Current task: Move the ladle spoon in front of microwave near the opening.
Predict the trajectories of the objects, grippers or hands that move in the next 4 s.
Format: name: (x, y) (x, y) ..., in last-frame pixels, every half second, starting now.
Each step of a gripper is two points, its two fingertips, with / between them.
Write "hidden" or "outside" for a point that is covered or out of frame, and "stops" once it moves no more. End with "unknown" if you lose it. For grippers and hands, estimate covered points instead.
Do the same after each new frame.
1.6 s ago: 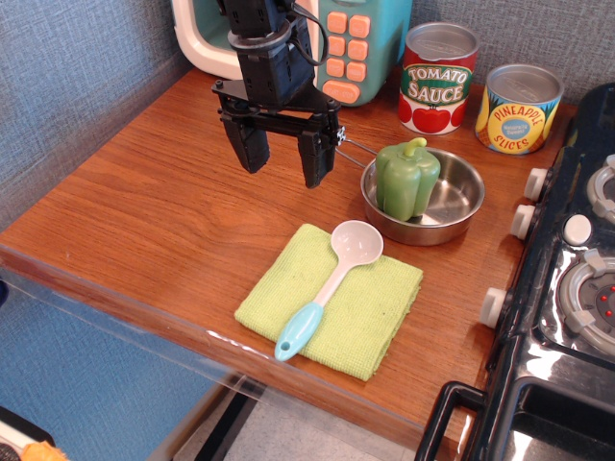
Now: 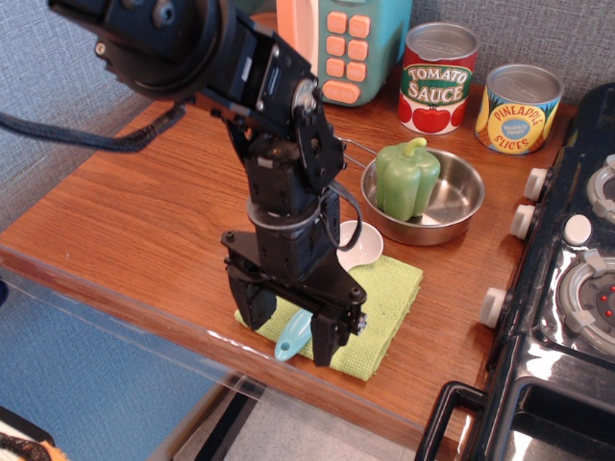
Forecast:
white ladle spoon with blue handle: (332, 286) (339, 262) (347, 238) (354, 214) (321, 183) (278, 150) (252, 129) stops
black robot gripper: (256, 327)/(324, 364) (266, 311)/(323, 340) (277, 294)/(321, 317) (288, 277)/(320, 293) (264, 240)/(292, 252) (231, 197)/(257, 207) (209, 168)/(240, 180) (197, 154)/(240, 172) (158, 120)/(212, 138)

